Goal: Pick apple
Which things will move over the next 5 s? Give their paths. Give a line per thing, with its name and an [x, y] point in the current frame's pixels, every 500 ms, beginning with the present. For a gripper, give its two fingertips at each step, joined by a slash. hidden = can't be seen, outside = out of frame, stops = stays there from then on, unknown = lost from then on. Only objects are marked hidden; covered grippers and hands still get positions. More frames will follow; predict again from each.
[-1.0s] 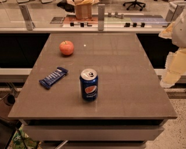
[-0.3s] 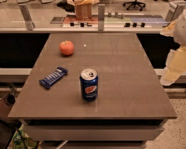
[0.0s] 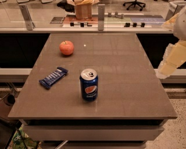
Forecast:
robot gripper with yellow fingers: [160, 77]/[162, 26] [141, 64]/[153, 18] [121, 51]/[136, 12] [107, 49]/[121, 17] [101, 50]/[115, 20] [96, 50]/[110, 22] [84, 52]/[99, 26] [72, 54]/[88, 30] [63, 55]/[78, 33] [60, 55]/[72, 37] [58, 53]/[65, 42]

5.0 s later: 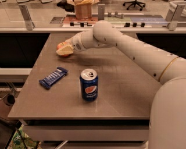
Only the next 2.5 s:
red apple: [64, 49] [63, 49] [63, 49] [62, 46] [62, 38] [63, 31]
robot gripper with yellow fingers: [58, 53]/[65, 42] [58, 53]/[64, 42] [57, 53]/[63, 42] [56, 49]/[62, 39] [56, 40]/[62, 30] [56, 34]/[62, 24]

